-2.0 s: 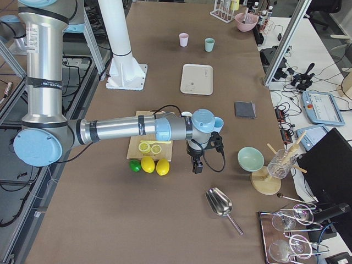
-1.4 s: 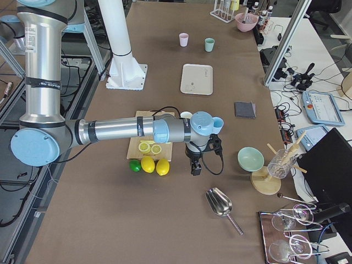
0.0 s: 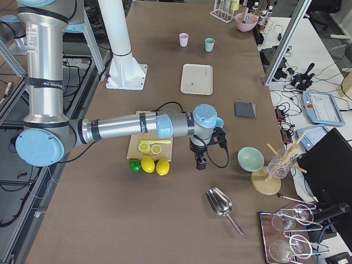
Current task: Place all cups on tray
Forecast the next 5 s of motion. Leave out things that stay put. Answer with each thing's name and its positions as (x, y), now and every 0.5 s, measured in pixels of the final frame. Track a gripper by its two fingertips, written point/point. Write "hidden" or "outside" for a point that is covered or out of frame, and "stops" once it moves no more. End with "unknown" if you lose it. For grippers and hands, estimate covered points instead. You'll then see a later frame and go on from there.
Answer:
cream cup: hidden hidden hidden hidden (186, 120) (186, 120) (186, 119) (188, 118) (189, 117) (190, 108) (192, 93)
left gripper: outside (198, 7)/(199, 6) (195, 12)/(196, 11) (190, 21)/(191, 20) (187, 29)/(187, 27) (186, 34)/(186, 32) (185, 38)/(186, 36) (187, 39)/(188, 37) (189, 40)/(190, 39) (190, 45)/(190, 44) (189, 52)/(190, 51)
right gripper: (199, 170)/(204, 168) (199, 161)/(204, 159) (199, 150)/(204, 149) (198, 139)/(203, 137) (197, 131)/(202, 129) (195, 129)/(200, 127) (194, 126)/(199, 125) (194, 123)/(198, 123) (194, 121)/(197, 120) (193, 111)/(197, 111) (193, 96)/(196, 95)

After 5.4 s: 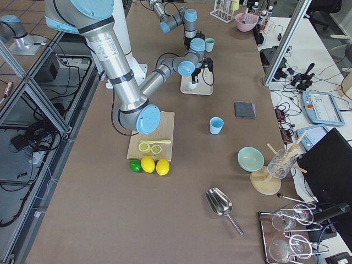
green cup: (210, 45) hidden hidden hidden hidden hidden (212, 47) (208, 55) (205, 63) hidden hidden
blue cup: (216, 125) (216, 125) (216, 125) (216, 125) (216, 125) (216, 125) (216, 125) (215, 115) (213, 105) (208, 91) (201, 81)
left gripper: (189, 58)/(189, 57) (192, 53)/(193, 52) (195, 48)/(196, 46) (199, 43)/(199, 41) (203, 43)/(204, 41) (208, 43)/(209, 41) (212, 43)/(213, 42) (208, 51)/(209, 50) (204, 59)/(205, 58) (205, 58)/(206, 56) (209, 49)/(210, 47)
right gripper: (193, 84)/(196, 82) (196, 85)/(199, 84) (198, 87)/(202, 86) (202, 91)/(206, 90) (208, 105)/(212, 104) (215, 119)/(219, 118) (220, 132)/(225, 130) (218, 120)/(223, 119) (216, 108)/(220, 107) (209, 94)/(213, 93) (203, 83)/(206, 82)

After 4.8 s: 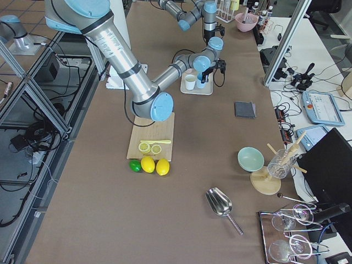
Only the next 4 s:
left gripper: (208, 52)/(209, 50) (211, 44)/(211, 42) (212, 35)/(212, 32) (210, 21)/(210, 20) (208, 9)/(208, 7) outside outside outside outside
right gripper: (202, 83)/(206, 82) (203, 84)/(206, 82) (205, 92)/(209, 90) (212, 117)/(217, 116) (219, 142)/(224, 141) (214, 163)/(219, 162) (211, 177)/(216, 176) stops

